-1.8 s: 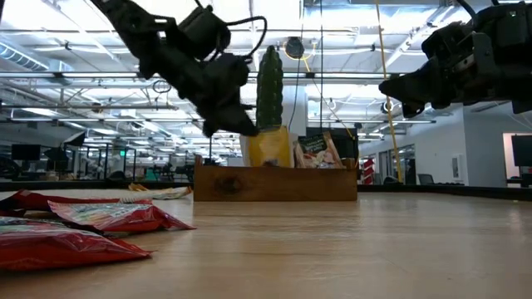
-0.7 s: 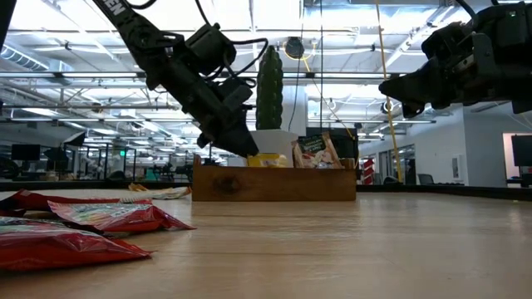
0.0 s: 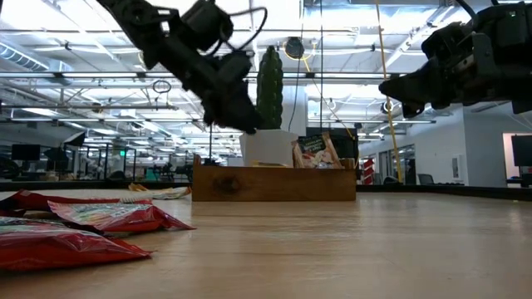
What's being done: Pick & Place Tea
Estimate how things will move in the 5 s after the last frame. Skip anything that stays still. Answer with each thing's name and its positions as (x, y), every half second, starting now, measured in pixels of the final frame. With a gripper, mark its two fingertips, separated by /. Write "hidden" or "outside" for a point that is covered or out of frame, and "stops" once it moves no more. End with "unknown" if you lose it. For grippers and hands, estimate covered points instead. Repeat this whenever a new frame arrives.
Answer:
wooden box: (274, 183) (274, 183) (278, 183) (262, 182) (251, 181) (248, 181) stops
yellow tea packet: (269, 179) (269, 179) (272, 179) (255, 179) (248, 178) (246, 175) (245, 174) stops
yellow tea packet: (148, 190) (148, 190) (148, 190) (147, 190) (141, 189) stops
orange and cream tea packet: (169, 194) (169, 194) (169, 194) (163, 193) (155, 192) stops
beige tea packet with dark label: (318, 158) (318, 158) (322, 158) (303, 159) (292, 159) stops
robot's left gripper: (261, 132)/(267, 125) (273, 151)/(273, 151) (279, 192)/(279, 192) (268, 188)/(268, 188) (258, 186)/(258, 186) (250, 173)/(250, 174) (256, 165)/(256, 165) (256, 182)/(256, 182) (269, 191)/(269, 191) (255, 191)/(255, 191) (252, 188)/(252, 188)

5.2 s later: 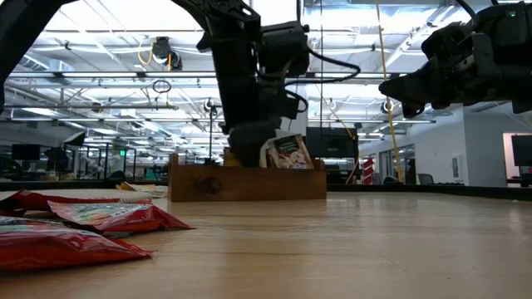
yellow tea packet: (136, 189) (136, 189) (136, 189) (136, 190) (136, 190) (136, 190) (142, 187) (157, 174) (201, 137) (245, 101) (243, 134)
robot's left gripper: (257, 179)/(257, 179) (222, 119)/(223, 119) (138, 160)/(139, 169) (129, 178)/(119, 192) (146, 181)/(134, 197) (154, 178)/(145, 196) (162, 184)/(160, 188) (168, 177)/(168, 177) (190, 111)/(190, 111) (238, 81)/(238, 81) (228, 124)/(228, 124)

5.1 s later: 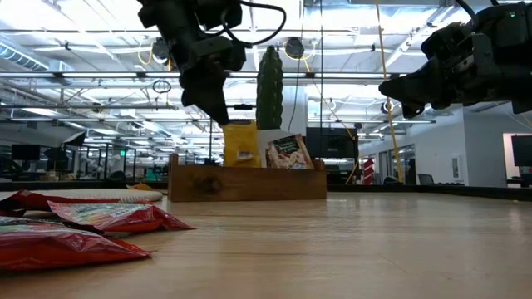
yellow tea packet: (240, 144) (242, 145) (242, 158) (241, 171) (241, 174) stops
robot's left gripper: (228, 126)/(228, 126) (229, 128)/(229, 128) (228, 136)/(228, 136) (227, 160)/(227, 160) (228, 159)/(228, 159) (222, 154)/(225, 155) (156, 134)/(156, 140) (137, 181)/(130, 194) (146, 178)/(139, 192) (155, 180)/(150, 193) (159, 184)/(157, 195)

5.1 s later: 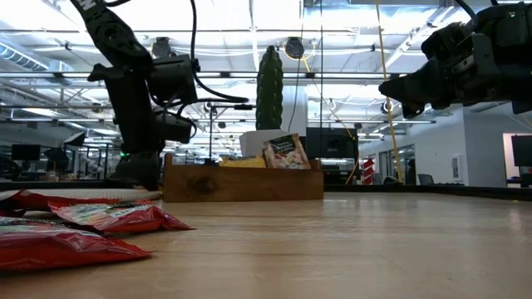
orange and cream tea packet: (156, 190) (159, 189) (164, 168) (193, 127) (238, 112) (250, 150) (251, 158) (251, 159) (252, 157) (254, 158) (257, 164)
beige tea packet with dark label: (288, 158) (289, 158) (290, 158) (291, 158) (291, 158) (291, 159) (292, 161) (294, 161) (297, 159) stops
robot's left gripper: (159, 185)/(157, 197) (155, 196)/(154, 204) (157, 192)/(157, 192) (193, 126)/(193, 126) (250, 110)/(250, 110) (257, 155)/(257, 155) (258, 168)/(260, 169) (256, 163)/(267, 168) (258, 134)/(271, 140) (251, 127)/(260, 135) (246, 173)/(251, 177)

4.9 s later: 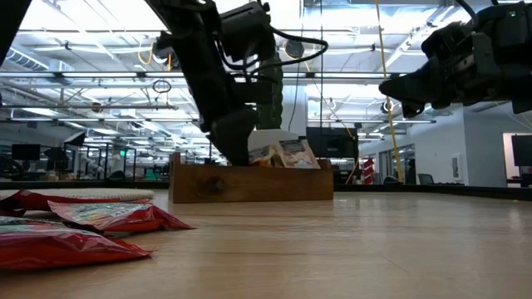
robot's left gripper: (245, 170)/(250, 174) (246, 162)/(250, 165) (235, 152)/(240, 156) (247, 148)/(251, 150) (246, 153)/(250, 154) (249, 170)/(254, 173) (245, 176)/(251, 178) (248, 176)/(254, 177) (257, 161)/(263, 161) (246, 170)/(251, 172) (246, 169)/(252, 170)

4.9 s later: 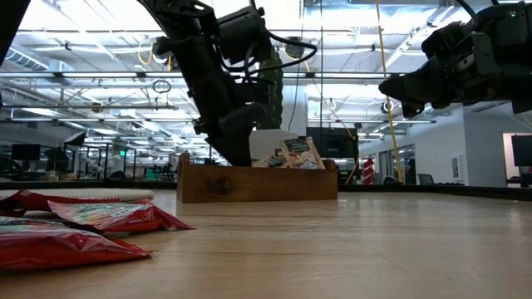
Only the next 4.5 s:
robot's left gripper: (246, 171)/(251, 172) (248, 147)/(253, 148) (244, 59)/(248, 56) (210, 30)/(205, 18) (173, 57)/(165, 49) (158, 113)/(154, 104) (81, 150)/(69, 151) (77, 160)/(83, 159) (33, 169)/(74, 175) (1, 238)/(43, 245)

